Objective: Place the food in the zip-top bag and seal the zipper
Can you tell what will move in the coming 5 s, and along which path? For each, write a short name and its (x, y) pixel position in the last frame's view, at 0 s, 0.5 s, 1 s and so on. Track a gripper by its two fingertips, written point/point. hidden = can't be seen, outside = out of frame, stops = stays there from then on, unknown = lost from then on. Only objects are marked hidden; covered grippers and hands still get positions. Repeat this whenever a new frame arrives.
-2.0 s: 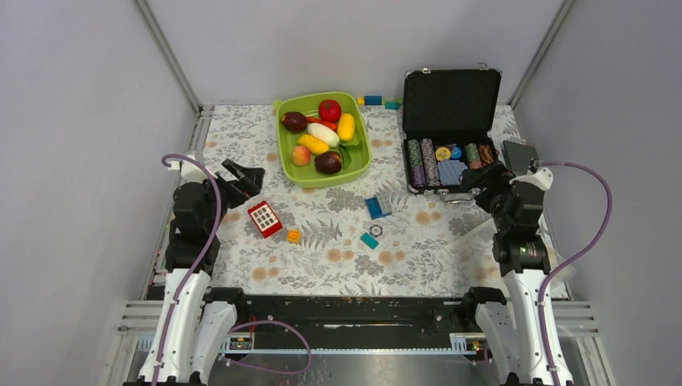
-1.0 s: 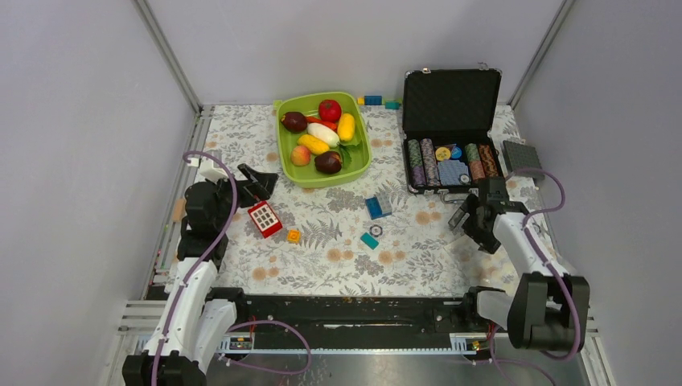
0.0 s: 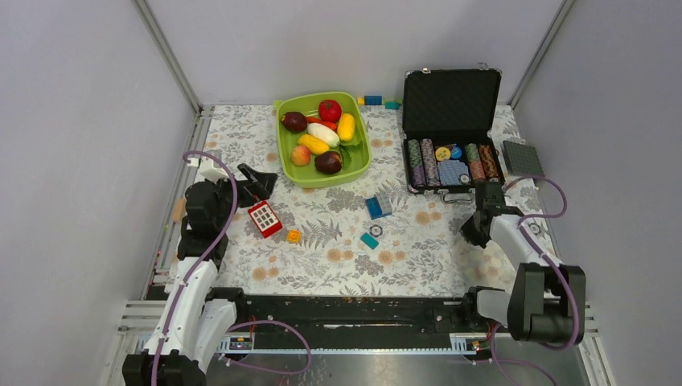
clear zip-top bag: (504, 257) (448, 222) (394, 199) (371, 189) (370, 189) (369, 191) (372, 208) (374, 209) (375, 211) (372, 209) (362, 202)
robot's left gripper: (252, 181)/(275, 174) (258, 182)/(280, 176) (306, 191)/(322, 191) (343, 193)/(354, 196) (350, 191)/(354, 191) (354, 192)/(354, 192) (354, 209)/(355, 209) (354, 209)/(354, 209) (353, 210)/(353, 210) (350, 205)/(351, 205) (347, 204)/(347, 204)
robot's right gripper: (468, 239)/(468, 239) (433, 208)/(433, 208) (380, 211)/(380, 211) (361, 207)/(361, 207) (360, 209)/(360, 209) (353, 212)/(369, 198) (360, 185)/(384, 172) (352, 196)/(376, 182) (350, 200)/(376, 188) (356, 200)/(383, 189) (366, 194)/(378, 191)

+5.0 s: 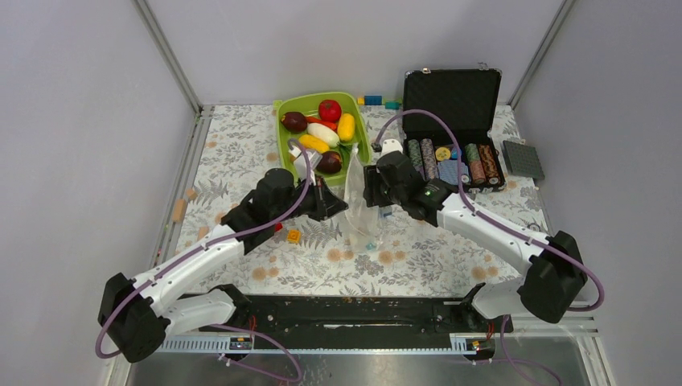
clear zip-top bag: (362, 203) (364, 192) (373, 192) (411, 211) (418, 216) stops
robot's left gripper: (347, 205)/(348, 205) (322, 191)/(322, 191) (329, 186)/(330, 186) (353, 203)/(369, 207) (347, 191)/(371, 196) (314, 155)/(341, 156) (316, 156)/(338, 162) (318, 165)/(340, 172) (321, 162)/(341, 167) (322, 161)/(340, 165) (315, 145)/(336, 149)
robot's right gripper: (364, 194)/(378, 191) (401, 183)/(401, 183) (410, 186)/(410, 186) (420, 203)/(420, 203) stops

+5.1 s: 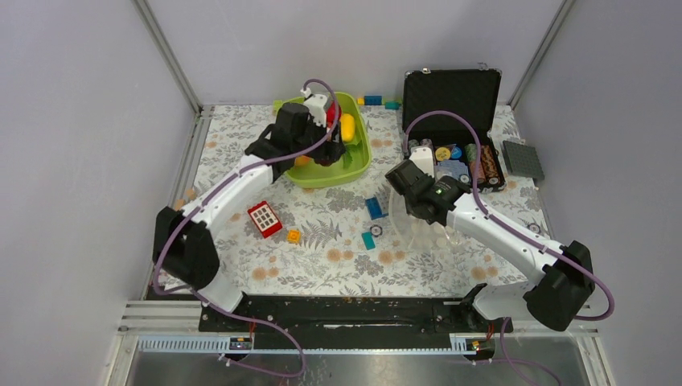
clear zip-top bag: (422, 216) (418, 216) (408, 217) (405, 218) stops
dark purple fruit: (329, 152) (362, 183) (383, 194) (383, 206) (396, 225) (418, 234) stops
orange peach: (300, 156) hidden (300, 156) (300, 156) (300, 156) (300, 156) (300, 156) (300, 157) (304, 160) (305, 161) (317, 152)
robot's left gripper: (324, 144)/(345, 149) (364, 186)/(377, 199) (392, 189)/(403, 199) (383, 192)/(397, 200) (383, 196)/(401, 209) (345, 168)/(373, 175) (300, 134)/(326, 134) (293, 145)/(319, 149) (291, 150)/(316, 154) (300, 160)/(312, 161) (306, 152)/(321, 153)
robot's right gripper: (421, 202)/(421, 202) (413, 203)/(413, 203) (404, 205)/(404, 205) (397, 208)/(397, 208) (397, 208)/(397, 208) (407, 202)/(407, 202) (410, 204)/(410, 204) stops

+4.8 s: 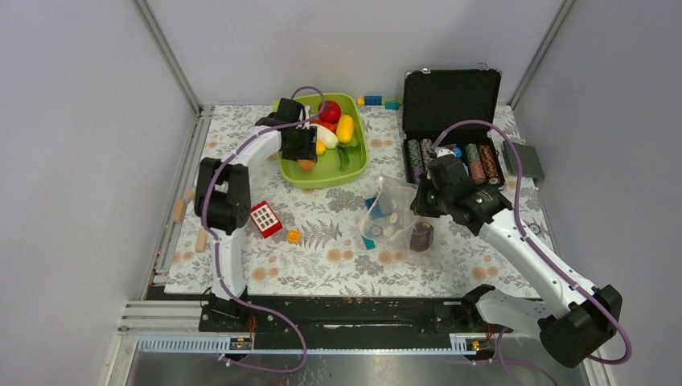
dark purple fruit: (421, 236) (421, 236) (423, 236) (425, 236) (428, 238) (389, 230) (395, 230) stops
orange peach: (306, 161) (348, 166) (386, 208) (396, 229) (407, 226) (386, 216) stops
yellow corn cob: (311, 145) hidden (309, 144) (309, 144) (309, 144) (309, 144) (309, 144) (309, 144) (307, 147) (308, 148) (322, 118)
robot's left gripper: (302, 160)/(316, 160) (355, 161)/(367, 170) (383, 202)/(393, 215) (388, 201)/(405, 224) (360, 180)/(386, 199) (300, 150)/(331, 150) (296, 143)/(322, 134) (295, 151)/(314, 132) (299, 153)/(312, 136) (305, 150)/(311, 141) (318, 118)/(327, 111)
robot's right gripper: (412, 206)/(412, 206) (412, 206)/(412, 206) (411, 207)/(411, 207) (410, 207)/(410, 207) (411, 208)/(411, 208) (404, 202)/(404, 202) (427, 202)/(427, 202) stops

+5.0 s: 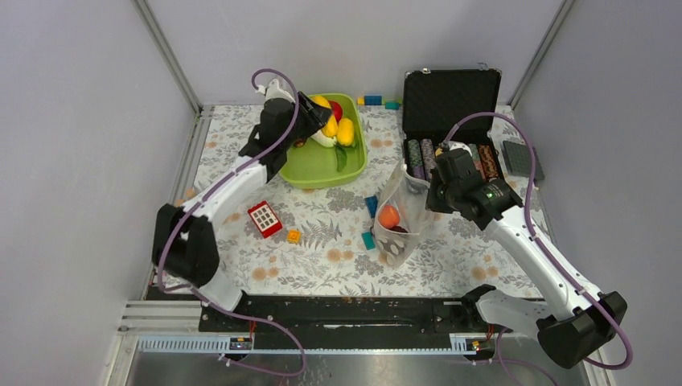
yellow corn cob: (324, 115) (358, 146) (392, 178) (399, 205) (387, 228) (388, 229) (388, 229) (389, 228) (392, 230) stops
dark red apple: (296, 133) (296, 133) (296, 133) (296, 133) (296, 133) hidden (296, 133) (299, 132) (301, 132) (304, 130) (315, 125)
robot's left gripper: (321, 117)/(331, 111) (383, 160)/(389, 168) (408, 188)/(416, 198) (396, 179)/(418, 200) (372, 164)/(399, 179) (315, 123)/(342, 116) (291, 134)/(315, 121) (287, 134)/(305, 118) (287, 135)/(302, 119) (294, 132)/(306, 119) (298, 133)/(311, 120)

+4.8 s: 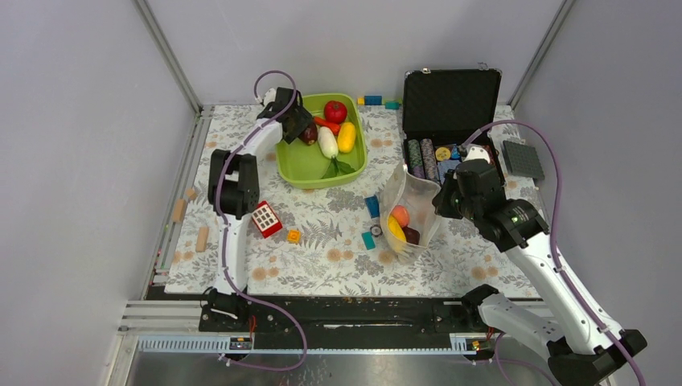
dark red apple: (307, 132) (333, 108) (400, 180) (413, 200) (411, 211) stops
white radish with green leaves: (330, 147) (330, 148) (330, 148) (330, 148) (330, 148) (330, 148) (330, 148) (330, 148) (330, 150) (326, 150) (356, 156)
robot's left gripper: (297, 134)/(310, 121) (319, 109)/(335, 101) (402, 176)/(410, 198) (406, 187)/(416, 210) (399, 176)/(415, 205) (340, 137)/(367, 139) (313, 140)/(335, 126) (314, 143)/(333, 127) (319, 145)/(330, 135) (318, 148)/(328, 139) (347, 123)/(359, 119)

